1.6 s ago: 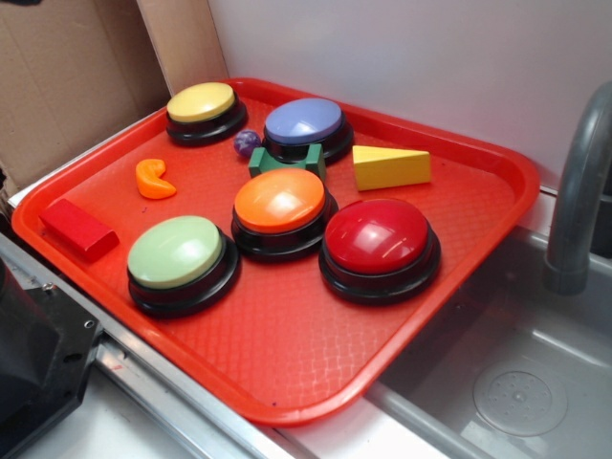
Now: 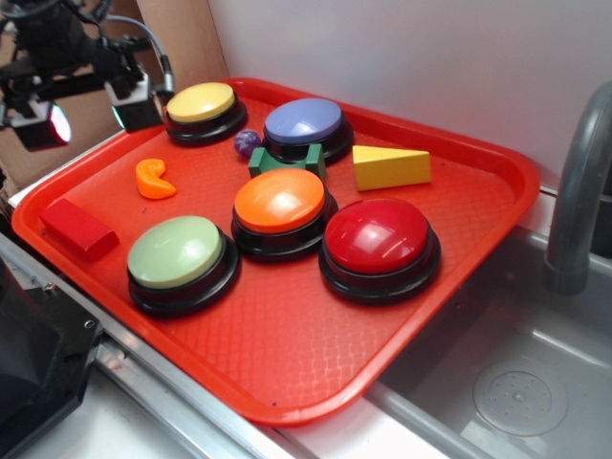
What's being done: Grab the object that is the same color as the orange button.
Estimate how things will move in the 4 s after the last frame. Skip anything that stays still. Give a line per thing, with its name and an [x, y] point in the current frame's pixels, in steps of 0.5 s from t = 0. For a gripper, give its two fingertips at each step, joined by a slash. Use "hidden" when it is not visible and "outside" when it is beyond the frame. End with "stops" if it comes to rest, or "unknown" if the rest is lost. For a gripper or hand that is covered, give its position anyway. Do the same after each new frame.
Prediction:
orange curved toy: [154, 180] [154, 180] [154, 180] [154, 180] [154, 180] [154, 180] [157, 180] [160, 181] [133, 159]
robot's right gripper: [65, 146]/[141, 130] [102, 171]/[170, 152] [116, 189]/[176, 164] [123, 198]/[181, 173] [123, 197]/[181, 173] [124, 201]/[182, 177] [138, 198]/[181, 180] [144, 196]/[176, 182] [113, 172]/[147, 163]

